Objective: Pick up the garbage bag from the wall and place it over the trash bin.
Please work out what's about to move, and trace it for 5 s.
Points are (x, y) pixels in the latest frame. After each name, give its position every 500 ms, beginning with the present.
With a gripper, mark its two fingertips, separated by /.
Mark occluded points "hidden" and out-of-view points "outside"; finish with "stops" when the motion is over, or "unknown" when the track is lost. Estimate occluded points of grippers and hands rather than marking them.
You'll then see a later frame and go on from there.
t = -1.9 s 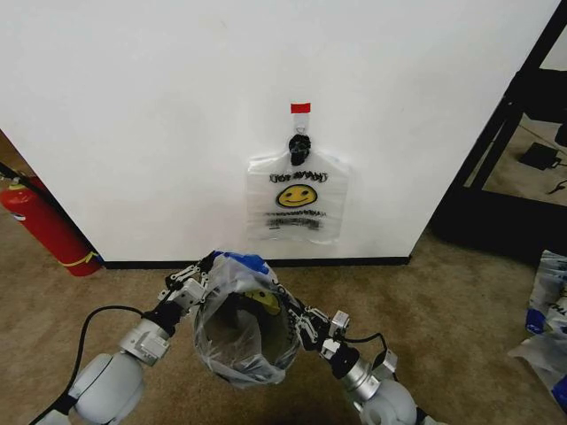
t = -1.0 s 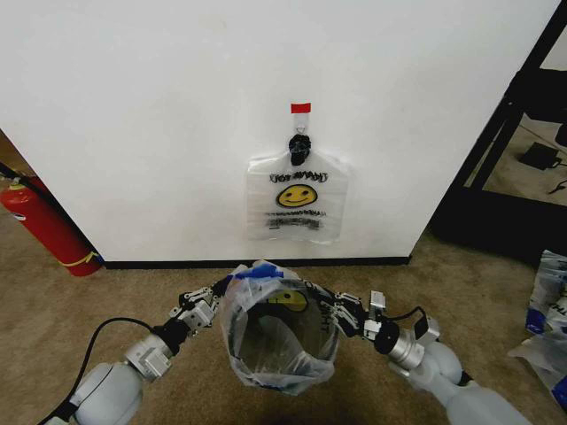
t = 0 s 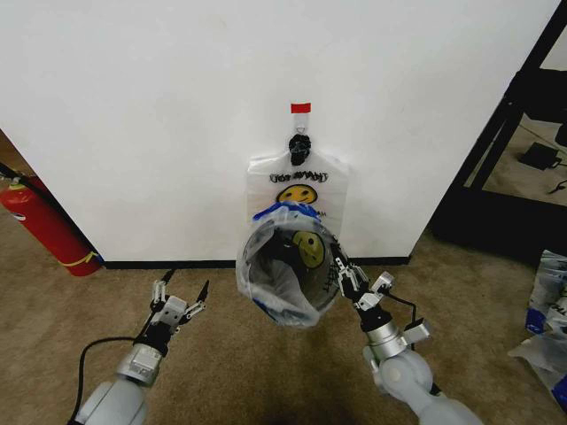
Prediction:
clear smiley-face plastic bag: (289, 264) (291, 254) (289, 252) (284, 255) (282, 254) (276, 255) (269, 256) (271, 258) (271, 263) (271, 269) (255, 286)
red trash bin with black rim: (291, 267) (292, 255) (291, 252) (287, 254) (283, 253) (278, 256) (271, 259) (271, 253) (272, 262) (272, 270) (257, 285)
robot's left gripper: (174, 267)/(204, 281) (225, 308)/(254, 331) (241, 289)/(268, 302) (250, 294)/(270, 304) (260, 300)/(264, 302) (254, 301)/(254, 301) (238, 298)/(238, 298) (226, 319)/(237, 326) (193, 299)/(223, 311) (177, 265)/(215, 276) (241, 289)/(252, 300)
robot's right gripper: (336, 245)/(336, 245) (341, 236)/(341, 236) (334, 245)/(334, 245) (329, 244)/(329, 244) (328, 242)/(328, 242) (326, 243)/(326, 243) (320, 247)/(320, 247) (320, 240)/(320, 240) (320, 245)/(320, 245) (316, 251)/(316, 251) (296, 270)/(295, 270)

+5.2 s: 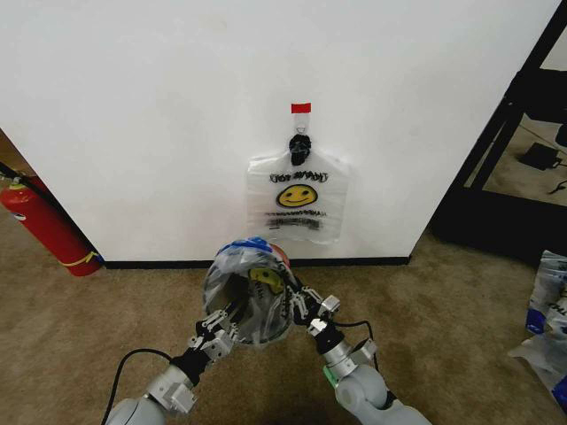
clear smiley-face plastic bag: (249, 292) (236, 305) (223, 319) (210, 332) (207, 327) (202, 331) (202, 331) (207, 331) (212, 327) (221, 320) (233, 315)
red trash bin with black rim: (251, 290) (239, 301) (226, 311) (214, 321) (212, 316) (207, 317) (206, 319) (210, 322) (215, 321) (223, 312) (235, 304)
robot's left gripper: (239, 299)/(243, 303) (223, 302)/(224, 303) (214, 309)/(215, 309) (206, 313)/(206, 313) (211, 314)/(211, 314) (210, 312)/(210, 312) (229, 305)/(229, 305) (221, 292)/(221, 292) (225, 303)/(225, 303) (240, 282)/(240, 283) (258, 279)/(259, 279)
robot's right gripper: (285, 274)/(285, 274) (265, 296)/(264, 296) (249, 309)/(249, 310) (245, 312)/(245, 313) (240, 315)/(239, 315) (233, 318)/(233, 319) (229, 320)/(228, 321) (235, 320)/(235, 320) (241, 310)/(241, 310) (249, 307)/(249, 308) (275, 282)/(274, 283)

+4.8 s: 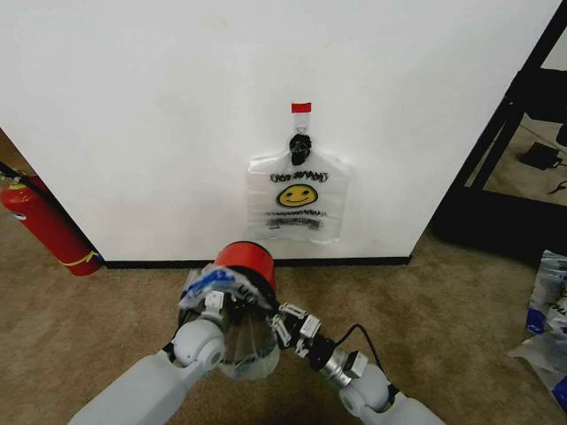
clear smiley-face plastic bag: (230, 317) (236, 312) (242, 307) (248, 303) (253, 299) (264, 283) (263, 272) (281, 245) stops
red trash bin with black rim: (232, 305) (238, 301) (245, 297) (250, 293) (255, 290) (265, 275) (265, 261) (284, 237) (283, 243) stops
robot's left gripper: (242, 278)/(242, 278) (287, 279)/(287, 279) (274, 267)/(274, 267) (275, 276)/(276, 276) (260, 273)/(260, 273) (250, 277)/(253, 278) (162, 268)/(187, 269) (215, 310)/(247, 321) (228, 283)/(256, 289) (247, 289)/(258, 293) (253, 292)/(253, 292)
robot's right gripper: (261, 295)/(261, 296) (282, 277)/(281, 278) (285, 279)/(285, 279) (284, 276)/(284, 277) (285, 276)/(285, 276) (303, 259)/(303, 259) (311, 250)/(311, 250) (329, 236)/(329, 235) (326, 240)/(326, 240) stops

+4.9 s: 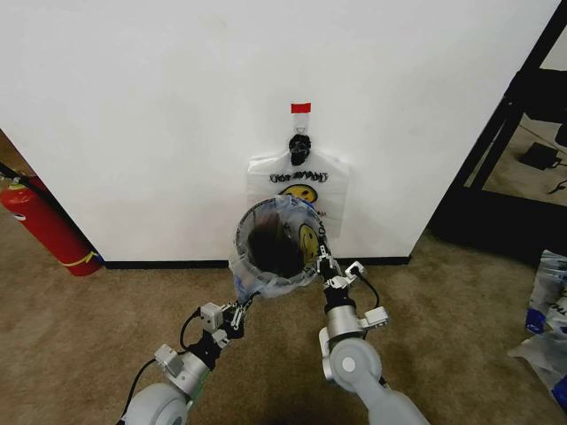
clear smiley-face plastic bag: (278, 247) (273, 247) (262, 251) (261, 254) (266, 271) (272, 293) (276, 305) stops
red trash bin with black rim: (280, 241) (273, 241) (262, 250) (261, 250) (266, 270) (273, 294) (277, 308) stops
robot's left gripper: (254, 290)/(254, 290) (249, 295)/(249, 295) (249, 296)/(249, 296) (227, 308)/(239, 316) (149, 321)/(177, 330) (160, 321)/(191, 329) (161, 315)/(192, 323) (166, 313)/(198, 322) (196, 308)/(227, 325) (221, 328)/(246, 351) (244, 339)/(258, 353)
robot's right gripper: (323, 238)/(323, 238) (316, 240)/(316, 240) (304, 247)/(304, 247) (302, 247)/(302, 246) (308, 276)/(308, 276) (317, 299)/(316, 298) (345, 312)/(331, 304) (379, 346)/(345, 335) (380, 279)/(346, 285) (400, 249)/(365, 249) (400, 245)/(367, 242)

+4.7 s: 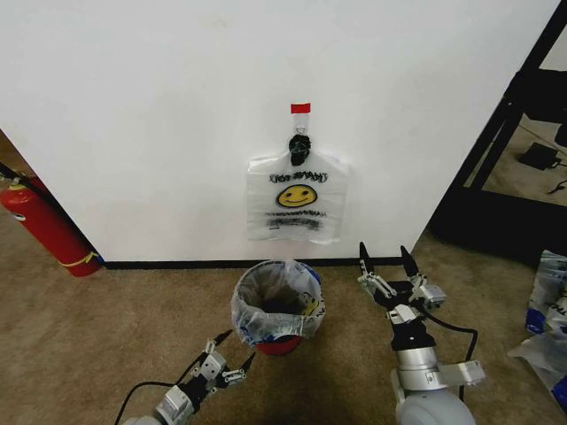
robot's left gripper: (232, 333)/(252, 352) (244, 331)/(257, 343) (247, 338)/(254, 344) (249, 342)/(249, 342) (247, 353)/(247, 353) (236, 353)/(238, 355) (242, 340)/(257, 355) (243, 340)/(262, 355) (252, 345)/(256, 348) (256, 349)/(256, 349) (254, 352)/(254, 352)
robot's right gripper: (401, 247)/(366, 245) (398, 246)/(365, 243) (398, 250)/(366, 244) (400, 253)/(368, 247) (401, 258)/(368, 251) (400, 259)/(367, 252) (397, 258)/(365, 251) (398, 261)/(366, 254) (398, 264)/(366, 257) stops

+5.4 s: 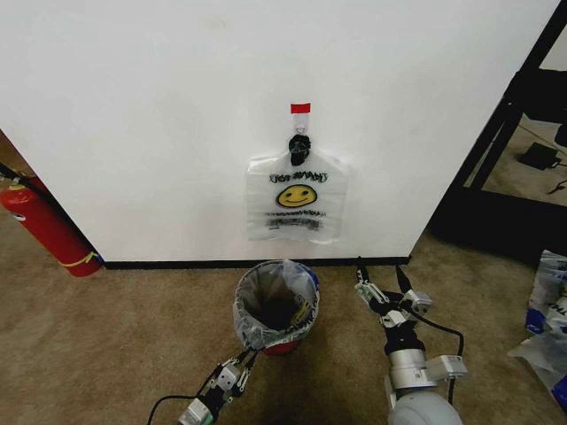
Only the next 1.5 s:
robot's left gripper: (250, 349)/(255, 353) (203, 324)/(222, 339) (147, 248)/(187, 250) (147, 226)/(193, 230)
robot's right gripper: (396, 265)/(363, 259) (399, 260)/(365, 257) (418, 281)/(374, 288) (429, 294)/(379, 296)

